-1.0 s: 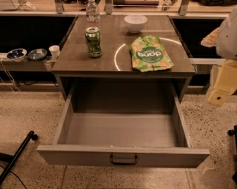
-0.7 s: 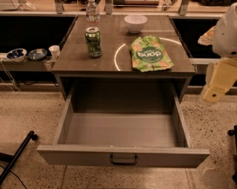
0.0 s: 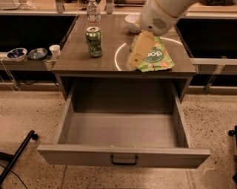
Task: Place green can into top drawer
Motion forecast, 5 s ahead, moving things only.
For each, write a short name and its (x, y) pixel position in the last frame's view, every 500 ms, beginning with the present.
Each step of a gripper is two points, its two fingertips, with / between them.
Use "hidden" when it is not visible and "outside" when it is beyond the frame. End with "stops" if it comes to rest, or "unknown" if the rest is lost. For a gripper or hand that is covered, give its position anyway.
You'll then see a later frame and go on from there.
green can: (94, 42) (94, 42) (94, 42) (94, 42) (94, 42) (94, 42) (94, 42) (91, 42) (95, 38) (102, 51) (116, 72)
robot gripper: (130, 69)/(130, 58) (122, 64)/(121, 54) (118, 61)/(116, 53) (106, 61)/(106, 52) (95, 57)/(97, 48) (85, 51)/(87, 42) (77, 46)/(80, 37) (80, 41)/(83, 34) (85, 36)/(89, 28) (92, 52)/(97, 36) (104, 77)/(107, 58)

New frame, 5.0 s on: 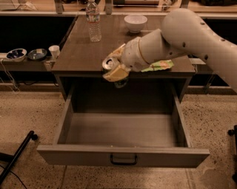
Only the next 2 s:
green can: (116, 72) (116, 78) (117, 90) (119, 105) (121, 119)
robot gripper: (104, 77)/(107, 58) (105, 82)/(108, 65) (107, 93)/(110, 77) (110, 107)/(113, 92) (113, 121)/(116, 107)

